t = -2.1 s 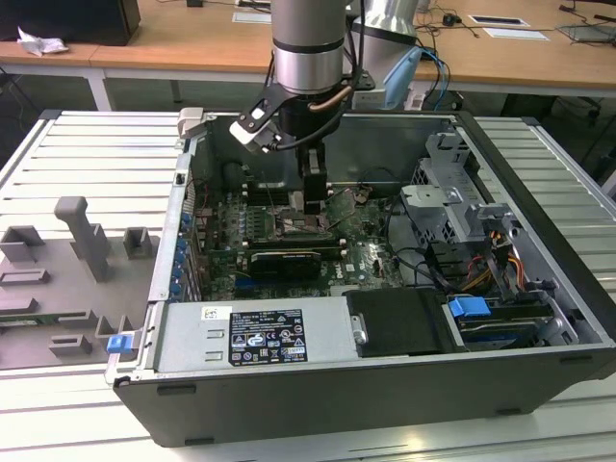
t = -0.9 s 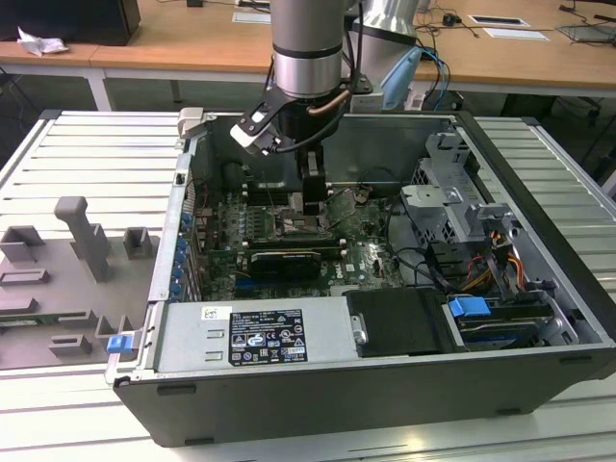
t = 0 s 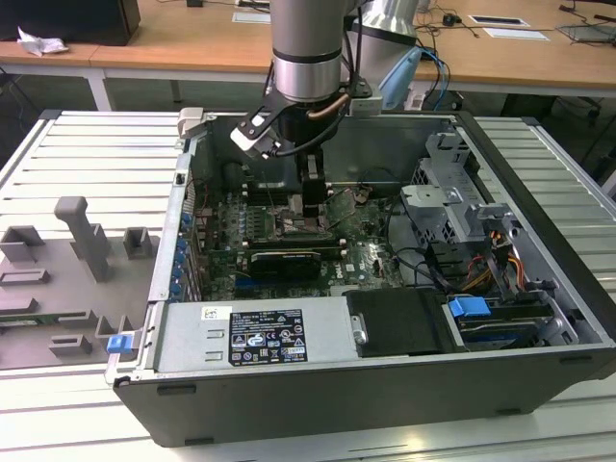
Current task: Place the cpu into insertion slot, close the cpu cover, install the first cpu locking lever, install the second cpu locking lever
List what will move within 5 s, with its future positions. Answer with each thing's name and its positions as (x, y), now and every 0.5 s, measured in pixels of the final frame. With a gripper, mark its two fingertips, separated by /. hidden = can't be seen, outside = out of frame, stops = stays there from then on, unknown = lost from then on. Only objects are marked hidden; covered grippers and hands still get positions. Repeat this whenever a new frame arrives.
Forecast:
square silver CPU: (308, 210) (308, 211) (307, 212) (306, 214) (304, 216) (303, 217) (301, 218) stops
gripper: (310, 220)/(307, 201) (310, 222)/(307, 202) (310, 223)/(307, 203) (309, 226)/(306, 206) (306, 227)/(303, 208) (304, 230)/(301, 211) (303, 233)/(301, 215) stops

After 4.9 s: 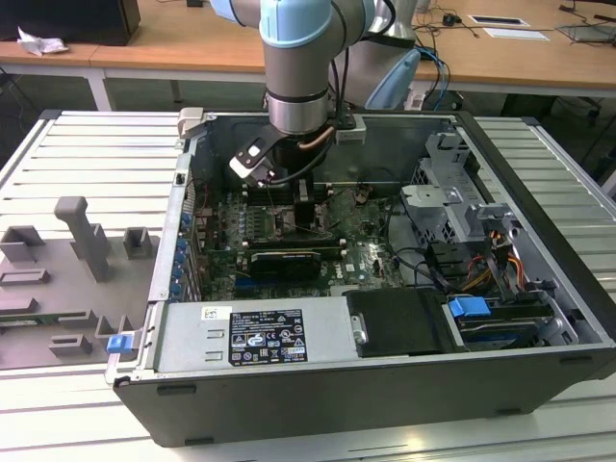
gripper: (303, 236)/(300, 217) (303, 238)/(300, 214) (303, 236)/(299, 212) (303, 236)/(299, 212) (303, 232)/(299, 208) (303, 231)/(300, 214) (302, 225)/(301, 221) stops

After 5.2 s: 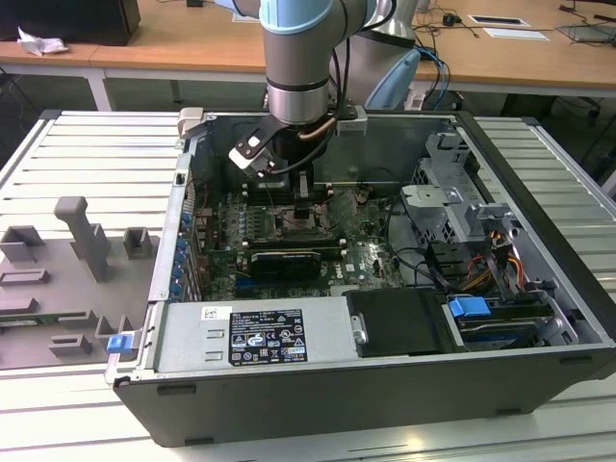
gripper: (302, 221)/(302, 221) (305, 221)/(305, 221) (306, 218)/(306, 217) (307, 215)/(307, 215) (309, 215)/(309, 215) (309, 212)/(309, 212) (310, 210)/(310, 210) (313, 210)/(313, 210) (315, 210)/(315, 210) (315, 208)/(315, 208) (315, 205)/(315, 205)

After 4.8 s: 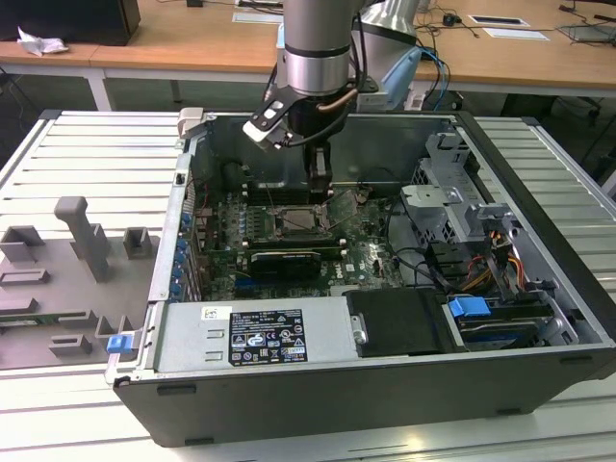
gripper: (315, 206)/(315, 206) (316, 204)/(316, 203) (316, 203)/(316, 202) (318, 202)/(318, 202) (323, 202)/(323, 202) (330, 202)/(330, 202) (331, 200)/(331, 200) (332, 199)/(332, 198) (335, 199)/(335, 198) (338, 199)/(338, 198) (343, 199)/(343, 198)

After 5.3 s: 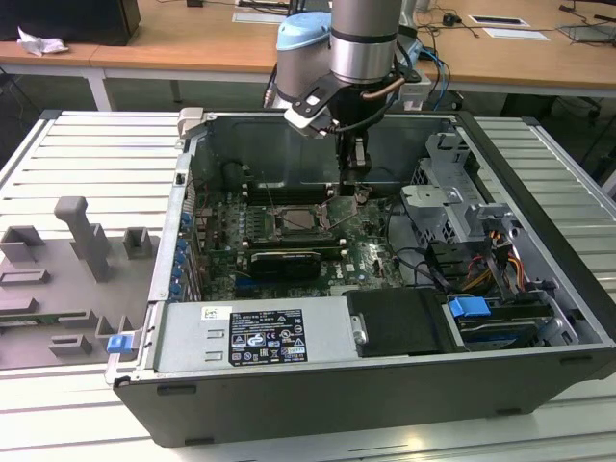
gripper: (347, 199)/(347, 198) (356, 199)/(356, 198) (363, 198)/(363, 198) (367, 197)/(367, 197) (370, 200)/(370, 199) (368, 205)/(368, 205) stops

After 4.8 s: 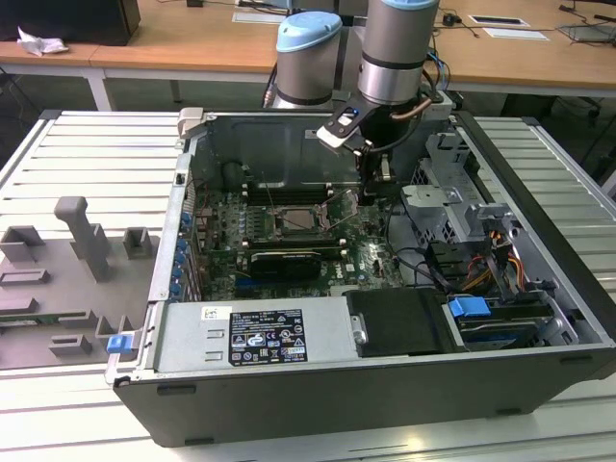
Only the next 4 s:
metal CPU socket cover: (339, 208) (338, 207) (336, 206) (332, 205) (328, 204) (325, 204) (318, 206) (300, 218) (300, 219)
gripper: (366, 208)/(365, 207) (363, 208)/(363, 208) (357, 208)/(357, 208) (350, 208)/(350, 208) (347, 208)/(346, 208) (339, 208)/(338, 208) (331, 208)/(331, 208) (319, 209)/(319, 209) (316, 211)/(316, 211)

